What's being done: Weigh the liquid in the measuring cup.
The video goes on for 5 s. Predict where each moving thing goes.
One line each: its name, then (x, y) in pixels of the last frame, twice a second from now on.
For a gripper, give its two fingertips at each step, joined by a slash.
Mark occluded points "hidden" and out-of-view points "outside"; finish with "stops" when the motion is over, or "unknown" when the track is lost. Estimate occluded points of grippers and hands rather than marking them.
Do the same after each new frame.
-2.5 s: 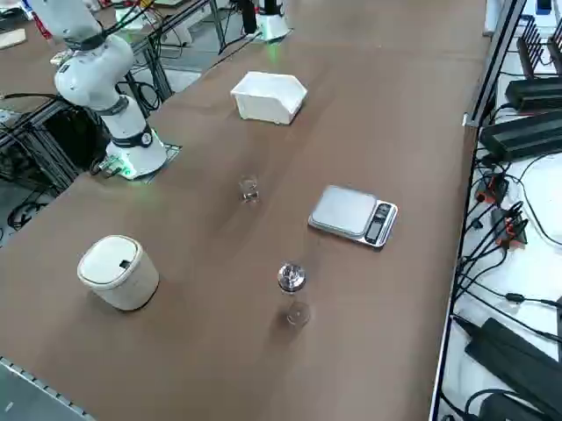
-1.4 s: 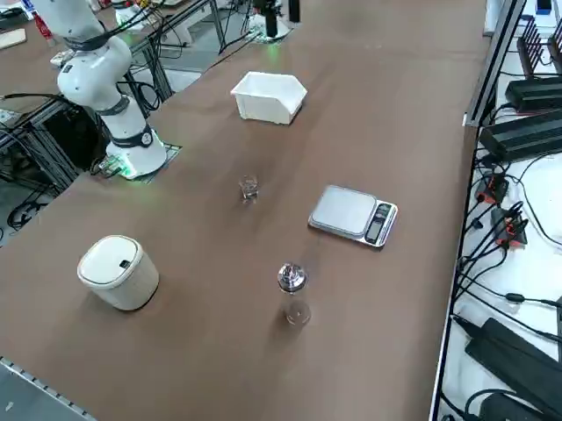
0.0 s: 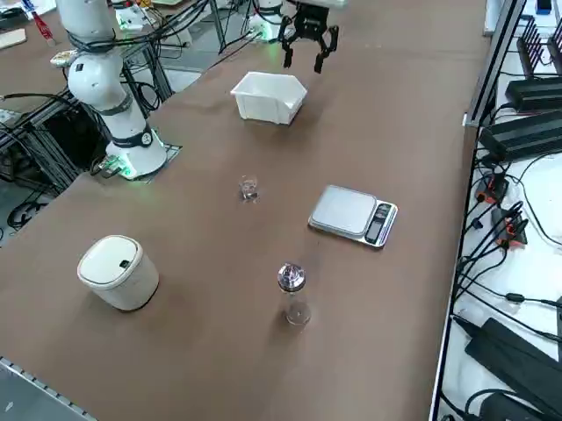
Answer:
gripper: (287, 68)/(318, 73) (282, 83)/(311, 92) (281, 103)/(306, 113) (269, 128)/(292, 140) (260, 143)/(282, 156) (254, 158)/(276, 170) (249, 170)/(271, 181) (244, 180)/(266, 191) (241, 182)/(263, 193) (240, 184)/(259, 195) (241, 187)/(255, 195)

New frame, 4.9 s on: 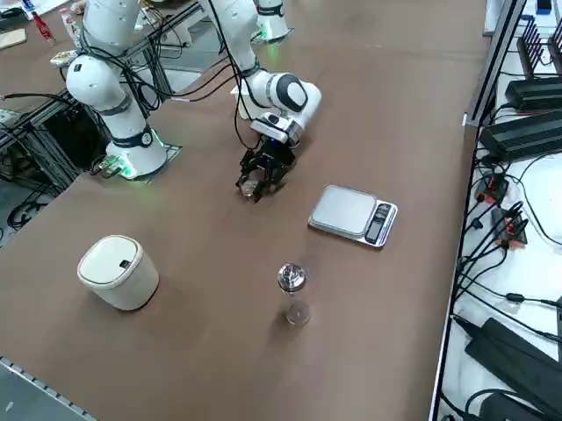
small clear glass measuring cup: (249, 189) (254, 188) (265, 187) (294, 188) (322, 188) (345, 190) (348, 197) stops
gripper: (241, 187)/(255, 195) (241, 187)/(256, 195) (253, 186)/(269, 192) (284, 176)/(304, 180) (317, 177)/(340, 180) (339, 194)/(361, 195) (341, 201)/(362, 202) (335, 200)/(367, 201) (337, 185)/(367, 187) (340, 141)/(365, 144) (335, 94)/(354, 97)

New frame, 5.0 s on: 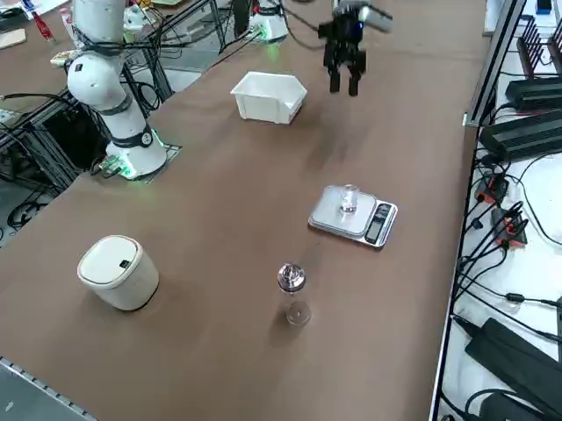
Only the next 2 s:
gripper: (335, 94)/(354, 97) (319, 71)/(332, 71) (300, 68)/(311, 59) (281, 60)/(294, 44) (263, 43)/(280, 25)

